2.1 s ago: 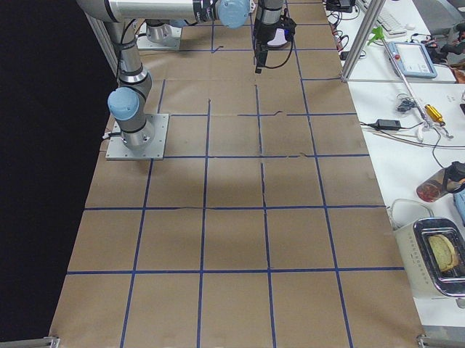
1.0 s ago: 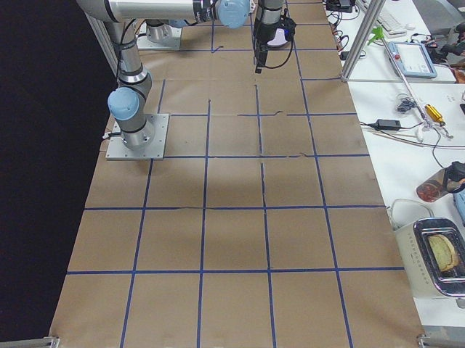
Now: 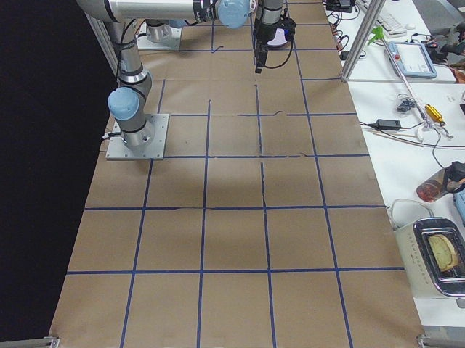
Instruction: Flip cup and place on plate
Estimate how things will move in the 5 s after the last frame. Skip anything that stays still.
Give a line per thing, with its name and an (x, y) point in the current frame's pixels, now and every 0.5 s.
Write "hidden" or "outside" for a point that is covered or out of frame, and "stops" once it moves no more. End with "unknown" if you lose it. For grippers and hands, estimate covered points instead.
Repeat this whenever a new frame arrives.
white cup: (251, 7) hidden hidden hidden hidden hidden hidden hidden (278, 34) stops

